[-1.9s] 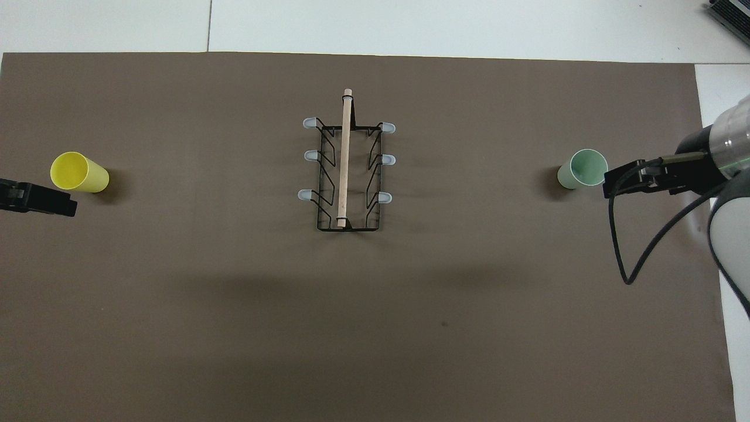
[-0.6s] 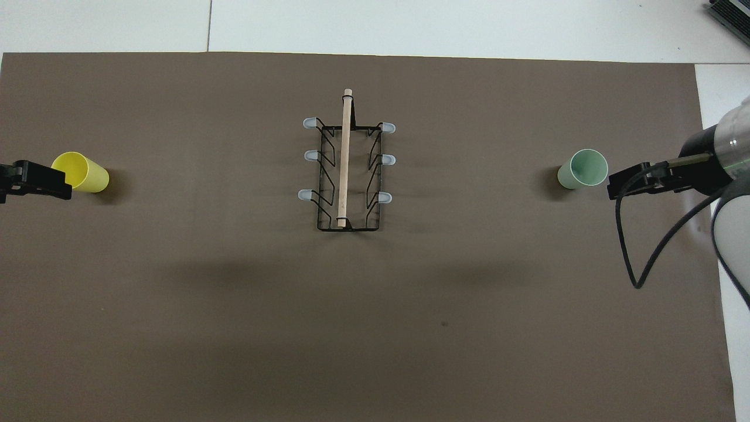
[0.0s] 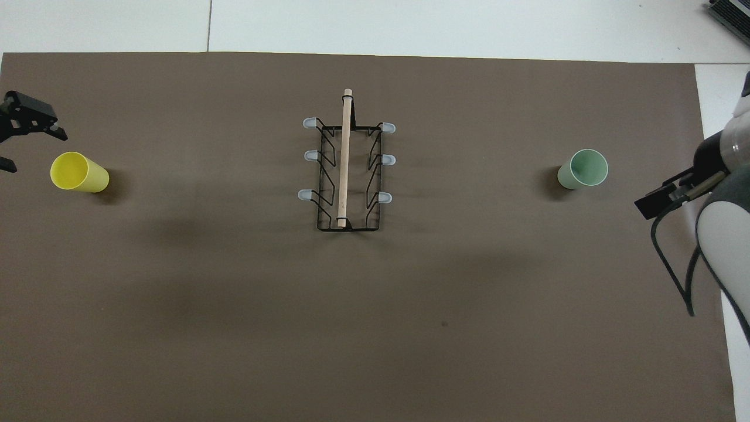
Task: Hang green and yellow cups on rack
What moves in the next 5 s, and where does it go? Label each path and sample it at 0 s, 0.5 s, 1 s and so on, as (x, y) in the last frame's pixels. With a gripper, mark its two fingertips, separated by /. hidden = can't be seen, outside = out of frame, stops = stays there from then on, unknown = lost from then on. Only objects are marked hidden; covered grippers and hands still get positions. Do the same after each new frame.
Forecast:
yellow cup: (80, 172) (80, 172) (80, 172) (80, 172) (80, 172) (80, 172) (84, 168) (105, 151) (122, 130) (146, 126) (200, 121)
green cup: (584, 169) (584, 169) (584, 169) (584, 169) (584, 169) (584, 169) (584, 169) (584, 169) (596, 165) (602, 168) (601, 170)
robot's left gripper: (59, 135)/(11, 165) (61, 118)/(33, 159) (45, 124)/(27, 165) (52, 136)/(47, 177) (59, 161)/(68, 199) (72, 167)/(85, 203) (89, 162)/(99, 188) (107, 142)/(117, 169) (124, 114)/(131, 144) (144, 101)/(139, 133) (191, 88)/(174, 117)
robot's right gripper: (699, 175)/(644, 205) (711, 180)/(675, 229) (682, 167)/(688, 222) (600, 170)/(608, 215) (561, 171)/(573, 212) (555, 168)/(568, 208) (553, 167)/(567, 204) (565, 156)/(584, 190) (578, 151)/(597, 185) (586, 156)/(599, 178) (585, 158)/(593, 181)

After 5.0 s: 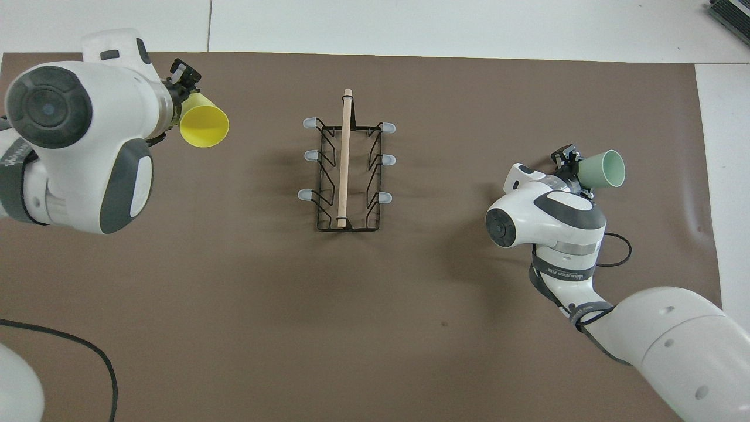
yellow cup: (203, 121) (244, 129) (253, 146) (282, 169) (297, 181) (306, 191) hidden (313, 202) stops
green cup: (601, 170) (595, 182) hidden hidden (492, 181) (479, 151) (463, 139) (400, 160) (390, 173) (382, 183) (381, 190)
robot's left gripper: (193, 87)/(176, 116) (232, 97)/(207, 120) (261, 126)/(235, 147) (291, 150)/(264, 170) (304, 159)/(276, 178) (310, 166)/(278, 190) (293, 170)/(246, 194) (227, 158)/(174, 168) (138, 172)/(87, 172) (64, 177)/(8, 177) (48, 172)/outside
robot's right gripper: (585, 158)/(593, 181) (579, 168)/(574, 193) (553, 171)/(541, 195) (520, 166)/(504, 191) (471, 154)/(455, 180) (460, 128)/(445, 157) (460, 99)/(442, 127) (390, 131)/(370, 155) (382, 143)/(363, 165) (372, 154)/(352, 175) (372, 162)/(353, 183)

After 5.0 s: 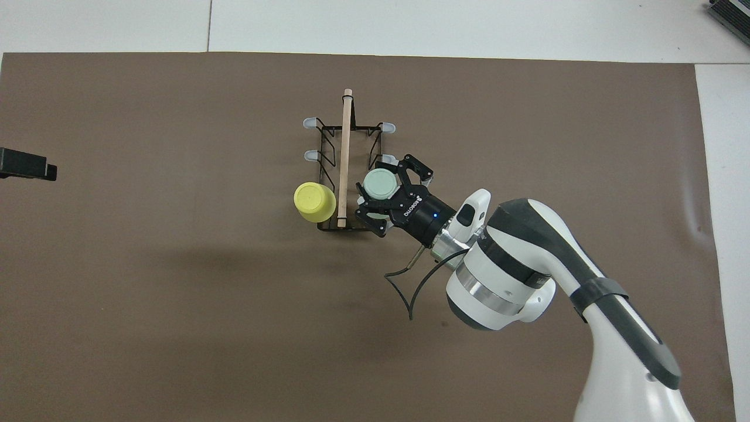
robot's left gripper: (48, 172)/outside (71, 182)/(11, 179) (82, 188)/(20, 183) (77, 191)/(14, 186) stops
robot's right gripper: (371, 162)/(352, 183) (367, 168)/(349, 188) (374, 162)/(348, 190) (374, 151)/(340, 184) (384, 138)/(348, 174) (394, 118)/(362, 162) (421, 95)/(399, 144) (477, 94)/(464, 146) (545, 113)/(530, 164) (574, 165)/(546, 201) (596, 207)/(548, 223)

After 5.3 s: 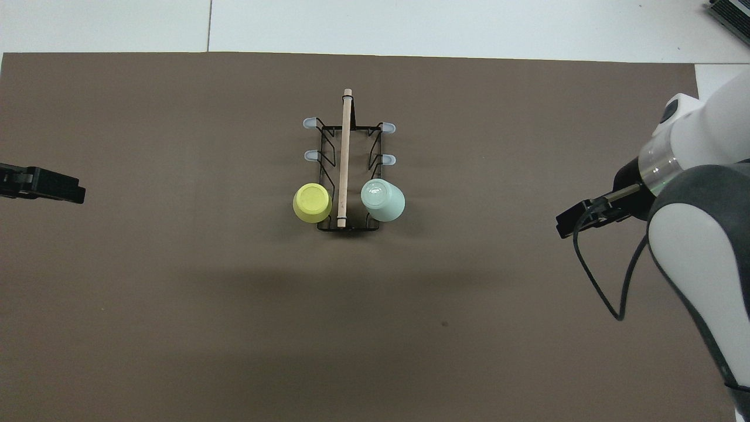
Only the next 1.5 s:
robot's right gripper: (614, 216)/(563, 231) (650, 206)/(595, 215) (634, 201)/(573, 202) (658, 195)/(597, 192)

